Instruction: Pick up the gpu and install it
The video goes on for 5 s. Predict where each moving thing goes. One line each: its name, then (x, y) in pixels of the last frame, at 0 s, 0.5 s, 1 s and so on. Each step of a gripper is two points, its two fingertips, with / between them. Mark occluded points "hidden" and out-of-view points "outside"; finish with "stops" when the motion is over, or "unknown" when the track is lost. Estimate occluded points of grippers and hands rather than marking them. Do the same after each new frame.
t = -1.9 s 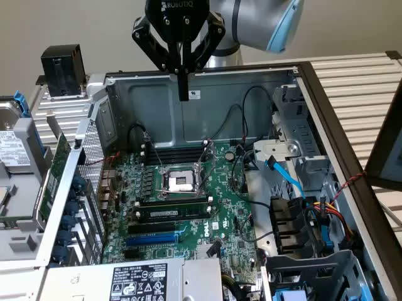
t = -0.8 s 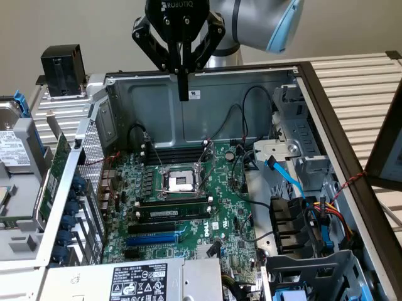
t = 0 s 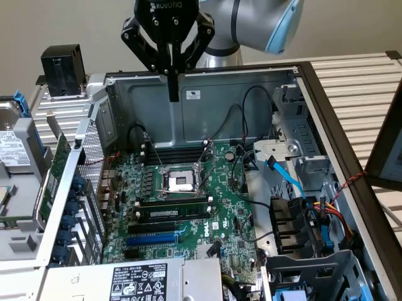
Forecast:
black two-finger gripper: (171, 102)/(177, 102) (157, 103)/(162, 103) (143, 104)/(148, 104) (128, 105)/(133, 105) (114, 108)/(119, 108) (100, 111)/(105, 111) (85, 113)/(90, 113) (71, 116)/(76, 116) (56, 119)/(61, 119) (41, 121)/(46, 121) (27, 124)/(32, 124)

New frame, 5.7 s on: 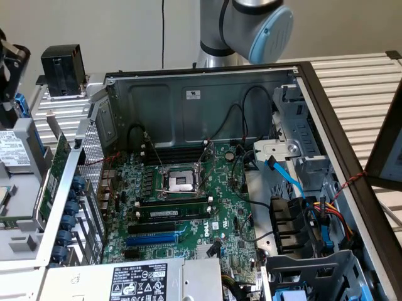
black two-finger gripper: (6, 128)/(11, 128) outside outside outside outside outside outside outside (0, 127)/(4, 125) (0, 132)/(8, 130) (0, 137)/(11, 135)

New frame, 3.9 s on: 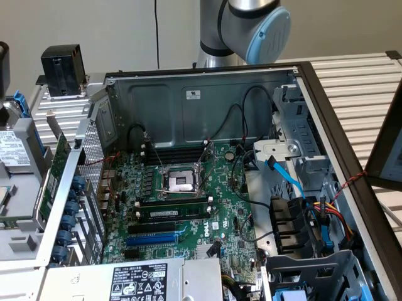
black two-finger gripper: (0, 126)/(3, 124) (0, 131)/(7, 129) (0, 136)/(11, 134) (0, 142)/(14, 139) (0, 147)/(18, 144) (1, 152)/(20, 149) (1, 156)/(22, 154) (4, 163)/(26, 160) (7, 169)/(30, 166) (9, 176)/(34, 172) (17, 180)/(42, 176)

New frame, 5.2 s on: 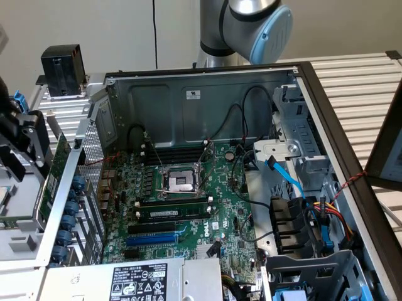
black two-finger gripper: (20, 181)/(46, 177) (24, 183)/(48, 180) (26, 185)/(50, 182) (27, 187)/(51, 184) (29, 188)/(53, 186) (31, 189)/(54, 187) (33, 190)/(56, 188) (34, 191)/(56, 189) (36, 193)/(57, 191) (37, 194)/(57, 192) (38, 196)/(58, 193)

